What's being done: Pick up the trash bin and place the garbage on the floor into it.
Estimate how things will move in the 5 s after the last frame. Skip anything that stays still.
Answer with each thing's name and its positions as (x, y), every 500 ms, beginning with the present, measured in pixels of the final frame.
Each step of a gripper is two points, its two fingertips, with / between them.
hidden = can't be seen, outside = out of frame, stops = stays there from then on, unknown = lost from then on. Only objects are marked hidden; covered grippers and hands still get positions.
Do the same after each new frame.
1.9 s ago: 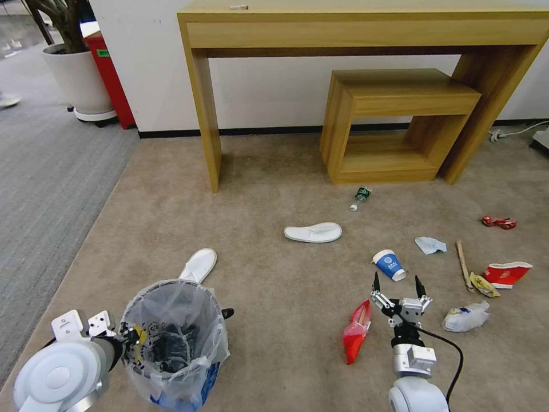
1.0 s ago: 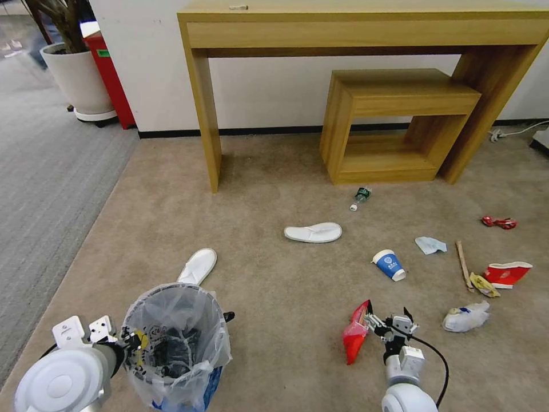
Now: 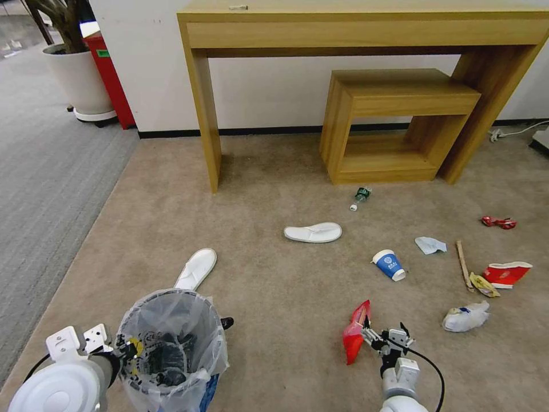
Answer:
robot's right gripper: (401, 325)/(366, 317) (383, 336)/(349, 329) (379, 349)/(346, 342) (372, 353)/(340, 346) (373, 353)/(341, 346) (371, 351)/(340, 344) (368, 350)/(338, 342) (365, 348)/(337, 342) (359, 346)/(342, 342) (358, 347)/(344, 344) (357, 349)/(346, 346)

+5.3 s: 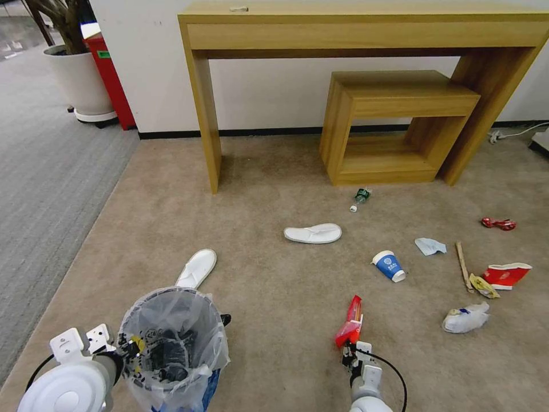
robot's right gripper: (357, 345)/(347, 343) (357, 341)/(354, 341) (365, 338)/(363, 337) (368, 334)/(364, 334) (374, 332)/(368, 332) (384, 315)/(377, 316) (378, 307)/(367, 311) (382, 320)/(376, 324) (381, 330)/(370, 337) (388, 331)/(363, 347) (385, 332)/(360, 349)

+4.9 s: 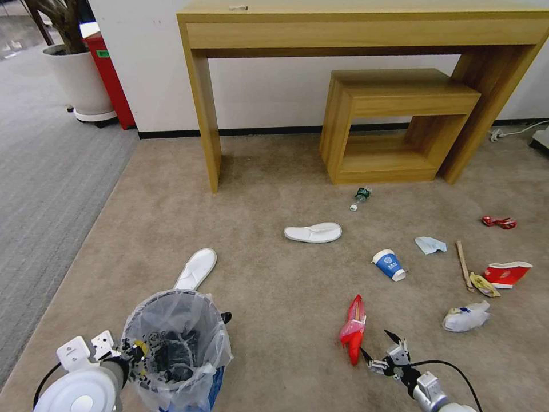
robot's right gripper: (386, 332)/(360, 349) (382, 332)/(358, 349) (375, 324)/(351, 339) (374, 331)/(349, 345) (378, 335)/(352, 346) (377, 332)/(351, 341) (376, 333)/(353, 341) (372, 332)/(349, 340) (370, 333)/(348, 341) (369, 340)/(347, 348) (372, 340)/(351, 349)

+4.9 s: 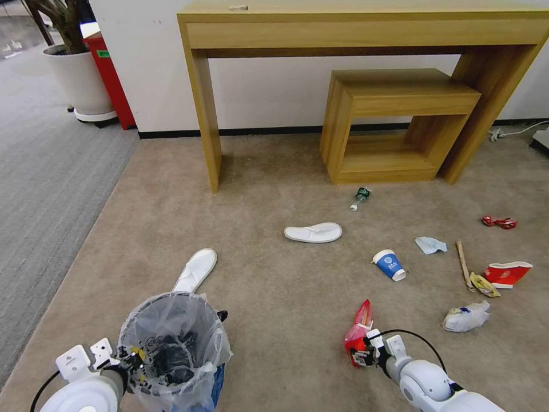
blue trash bin with plastic liner: (175, 355) (175, 355) (175, 355) (175, 356) (174, 356) (175, 356) (178, 356) (182, 354) (184, 349) (184, 344) (181, 340)
red plastic wrapper: (359, 334) (355, 333) (348, 331) (348, 316) (349, 294) (339, 258) (311, 247) (284, 238) (248, 235) (208, 250) (172, 272)
robot's left gripper: (135, 361)/(135, 360) (135, 361)/(135, 360) (135, 362)/(135, 361) (134, 362)/(134, 362) (134, 364)/(134, 364) (134, 365)/(134, 365) (138, 362)/(138, 362) (143, 356)/(143, 356) (145, 345)/(145, 345) (143, 333)/(143, 333) (142, 329)/(143, 329)
robot's right gripper: (372, 341)/(351, 350) (366, 337)/(354, 343) (359, 338)/(359, 339) (361, 334)/(361, 334) (363, 300)/(362, 300) (353, 259)/(353, 259) (326, 252)/(326, 253) (298, 240)/(298, 241) (264, 235)/(264, 235) (230, 252)/(230, 252) (201, 266)/(201, 266)

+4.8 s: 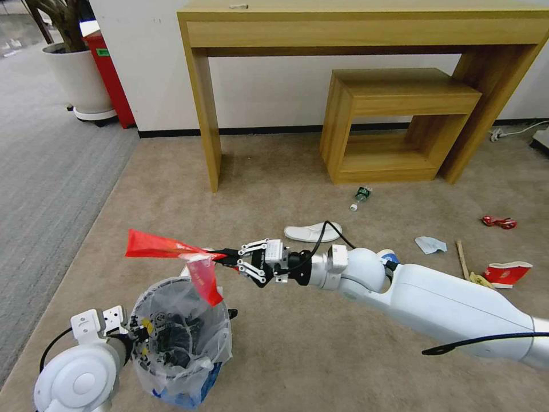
red plastic wrapper: (180, 261) (160, 288) (152, 314) (147, 320) (156, 328) (173, 337) (183, 337) (185, 338) (180, 340) (175, 339) (173, 340)
robot's right gripper: (210, 258)/(209, 259) (193, 279)/(193, 280) (185, 304)/(185, 305) (180, 310)/(180, 311) (182, 306)/(180, 320) (187, 295)/(181, 339) (203, 255)/(189, 303) (219, 240)/(201, 285) (230, 224)/(210, 266) (312, 192)/(284, 215) (375, 198)/(341, 213)

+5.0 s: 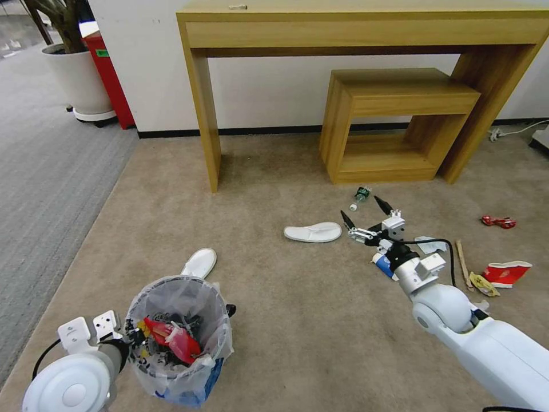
blue trash bin with plastic liner: (179, 340) (174, 339) (176, 344) (177, 344) (173, 344) (165, 343) (156, 342) (148, 341) stops
red plastic wrapper: (173, 340) (167, 340) (169, 344) (170, 345) (166, 345) (158, 345) (149, 345) (141, 344) stops
robot's left gripper: (140, 333)/(140, 333) (134, 335)/(135, 335) (137, 339)/(137, 339) (136, 341)/(136, 341) (136, 340)/(136, 340) (128, 342)/(128, 342) (112, 337)/(113, 337) (105, 337)/(105, 337) (102, 342)/(102, 341) (106, 342)/(106, 342) (107, 341)/(107, 341)
robot's right gripper: (375, 198)/(341, 213) (391, 212)/(357, 223) (386, 218)/(356, 227) (381, 217)/(352, 228) (380, 218)/(351, 228) (377, 219)/(348, 229) (371, 224)/(342, 235) (363, 231)/(335, 241) (363, 234)/(336, 244) (366, 236)/(338, 246) (366, 236)/(340, 246)

